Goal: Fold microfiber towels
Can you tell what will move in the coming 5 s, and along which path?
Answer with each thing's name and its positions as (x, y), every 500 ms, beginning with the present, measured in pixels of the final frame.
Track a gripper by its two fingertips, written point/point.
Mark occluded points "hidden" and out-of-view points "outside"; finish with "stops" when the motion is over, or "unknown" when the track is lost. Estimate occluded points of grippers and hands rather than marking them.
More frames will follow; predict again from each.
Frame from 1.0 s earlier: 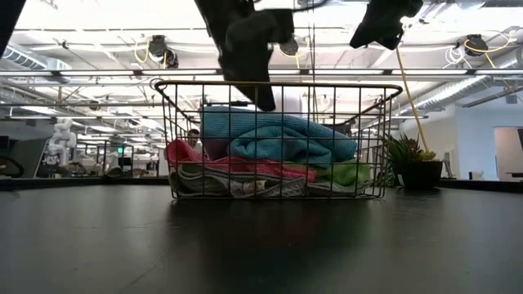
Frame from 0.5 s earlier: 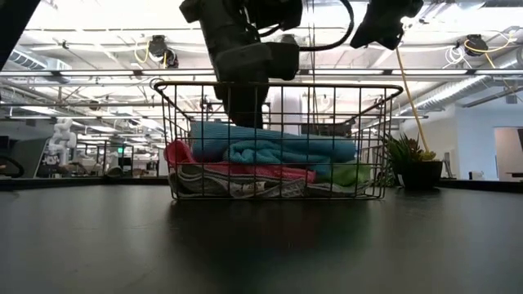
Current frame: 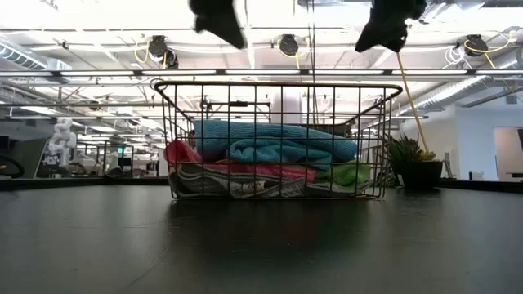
robot's left gripper: (248, 50)/(249, 48) (148, 76)/(148, 76) (145, 54)/(145, 54) (150, 61)/(150, 61) (149, 75)/(149, 75) (130, 71)/(130, 71) (131, 109)/(131, 109) (134, 112)/(134, 111) stops
robot's right gripper: (354, 48)/(354, 48) (409, 75)/(409, 75) (389, 9)/(389, 9) (387, 13)/(387, 13) (388, 21)/(388, 21) (390, 55)/(390, 55) (386, 98)/(386, 98) (385, 104)/(385, 104) (385, 107)/(385, 107) (386, 100)/(386, 100) (396, 81)/(396, 81)

